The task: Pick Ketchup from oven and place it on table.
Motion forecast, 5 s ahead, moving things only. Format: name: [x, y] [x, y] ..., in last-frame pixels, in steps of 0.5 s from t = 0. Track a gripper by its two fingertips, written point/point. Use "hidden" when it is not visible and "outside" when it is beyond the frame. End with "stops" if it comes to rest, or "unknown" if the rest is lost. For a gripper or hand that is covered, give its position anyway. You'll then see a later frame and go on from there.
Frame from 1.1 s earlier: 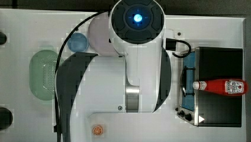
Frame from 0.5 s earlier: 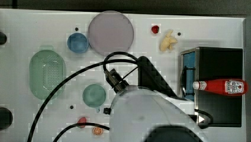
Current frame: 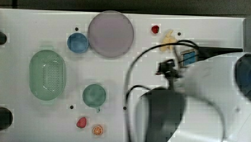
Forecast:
red ketchup bottle: hidden [223, 87] [223, 87] [223, 87] [221, 87] [226, 77] [202, 64] hidden hidden hidden hidden
gripper: [175, 97]/[165, 73] [228, 96]/[230, 72] [232, 101]/[234, 80] [236, 94]/[238, 73] [223, 98]/[224, 81] [234, 85]/[234, 68] [193, 72]/[187, 55] [141, 65]/[131, 54] [144, 81]/[136, 72] [137, 86]/[128, 73] [140, 70]/[129, 56]

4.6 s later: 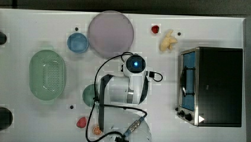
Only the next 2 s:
gripper: [137, 84]/[127, 72] [141, 62]/[129, 46] [157, 53]/[139, 28] [144, 76]/[128, 54] [145, 72]/[128, 48]

